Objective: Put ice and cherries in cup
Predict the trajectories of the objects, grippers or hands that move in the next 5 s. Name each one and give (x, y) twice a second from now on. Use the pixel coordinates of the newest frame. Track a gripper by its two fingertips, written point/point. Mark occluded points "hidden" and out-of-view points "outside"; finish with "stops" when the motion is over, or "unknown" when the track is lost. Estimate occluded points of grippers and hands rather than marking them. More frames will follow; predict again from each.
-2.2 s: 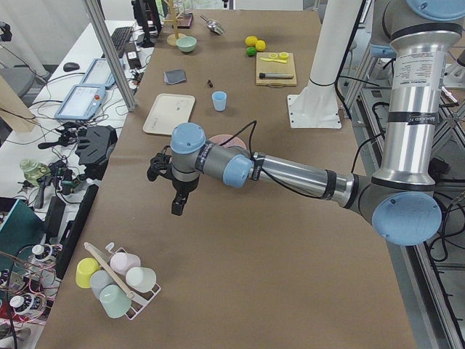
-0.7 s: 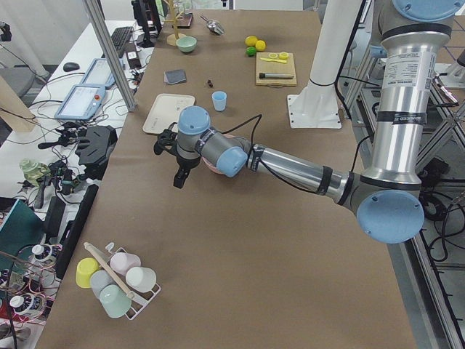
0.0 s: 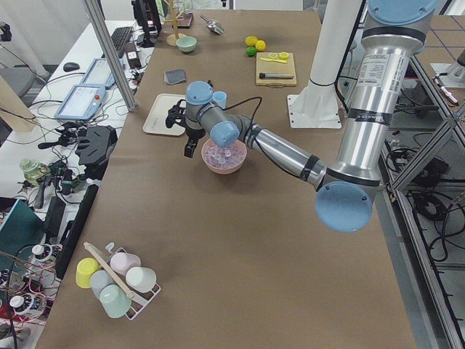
robot's left gripper: (191, 156)/(199, 139) (207, 157)/(213, 141) (216, 160)/(222, 145) (220, 162)/(225, 148) (219, 163)/(225, 149) (219, 161)/(224, 150) (220, 159)/(223, 151) (220, 158)/(222, 152) (219, 160)/(224, 148) (222, 161)/(227, 148) (224, 162)/(229, 150)

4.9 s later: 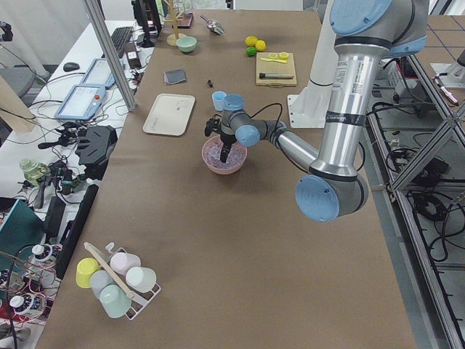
clear ice cube: (223, 161) (223, 161) (223, 161) (219, 146) (213, 129) (208, 112) (207, 104) (207, 95) (207, 90) (209, 91) (211, 92)
robot's left gripper: (224, 162)/(229, 149) (224, 162)/(228, 152) (224, 160)/(227, 152) (225, 156)/(226, 153) (224, 147)/(226, 144) (205, 111)/(206, 107) (199, 87)/(200, 83) (204, 88)/(205, 85) (210, 92)/(211, 89) stops

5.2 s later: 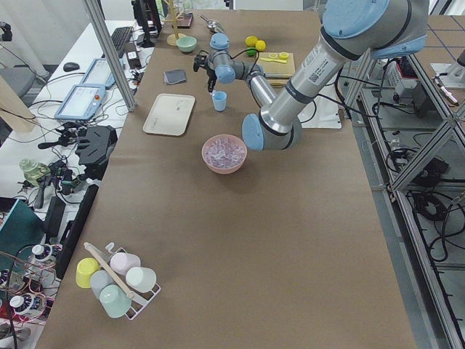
clear ice cube: (212, 159) (212, 159) (212, 159) (212, 159) (212, 159) (212, 158) (212, 153) (211, 143) (210, 134) (210, 121) (213, 105)
robot's left gripper: (211, 92)/(212, 88) (207, 95)/(211, 82) (199, 128)/(203, 113) (206, 153)/(211, 137) (209, 161)/(213, 146) (212, 160)/(218, 145) (213, 158)/(218, 146) (216, 156)/(218, 149) (216, 147)/(218, 140) (200, 111)/(203, 104) (203, 82)/(205, 76)

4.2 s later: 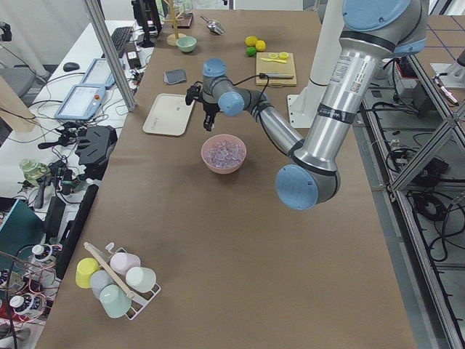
clear ice cube: (209, 129) (212, 113) (214, 98) (216, 87) (216, 92) (217, 95) (217, 96) hidden hidden hidden hidden
robot's left gripper: (209, 131)/(212, 124) (196, 93)/(199, 87) (212, 81)/(214, 76) (215, 88)/(218, 83) (215, 95)/(218, 90) (217, 96)/(219, 91) (213, 94)/(218, 83) (192, 109)/(199, 96) (182, 126)/(190, 111) stops
robot's right gripper: (226, 5)/(224, 1) (226, 5)/(224, 1) (225, 5)/(223, 1) (226, 5)/(225, 1) (226, 5)/(225, 1) (226, 5)/(224, 1) (223, 4)/outside (211, 19)/(212, 15) (214, 56)/(215, 50) (210, 77)/(211, 70) (209, 84)/(210, 76)

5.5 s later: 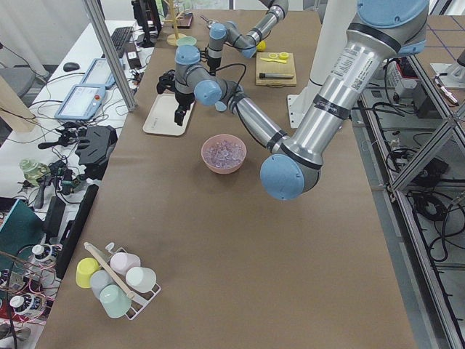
robot's left gripper: (180, 125)/(187, 111) (180, 125)/(188, 110) (181, 124)/(189, 109) (181, 125)/(189, 110) (181, 125)/(189, 111) (181, 125)/(188, 111) (181, 125)/(189, 111) (181, 126)/(189, 111) (181, 125)/(189, 111) (180, 126)/(188, 112) (159, 146)/(169, 131)
robot's right gripper: (212, 87)/(212, 79) (213, 87)/(212, 82) (213, 88)/(213, 83) (213, 87)/(212, 85) (210, 82)/(210, 81) (207, 75)/(207, 74) (214, 82)/(214, 81) (219, 89)/(219, 89) (221, 92)/(221, 90) (218, 89)/(219, 82) (195, 49)/(196, 43)

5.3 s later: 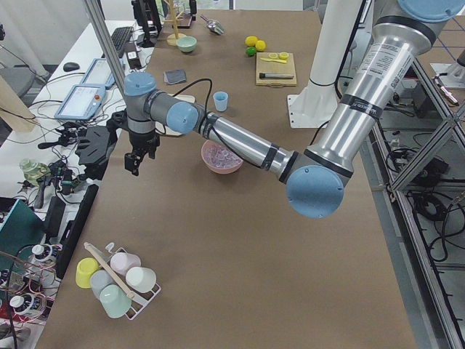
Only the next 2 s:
robot's left gripper: (137, 175)/(152, 159) (141, 226)/(158, 204) (161, 236)/(175, 212) (167, 245)/(178, 221) (160, 241)/(171, 218)
robot's right gripper: (195, 21)/(193, 17) (207, 4)/outside (211, 2)/outside stops

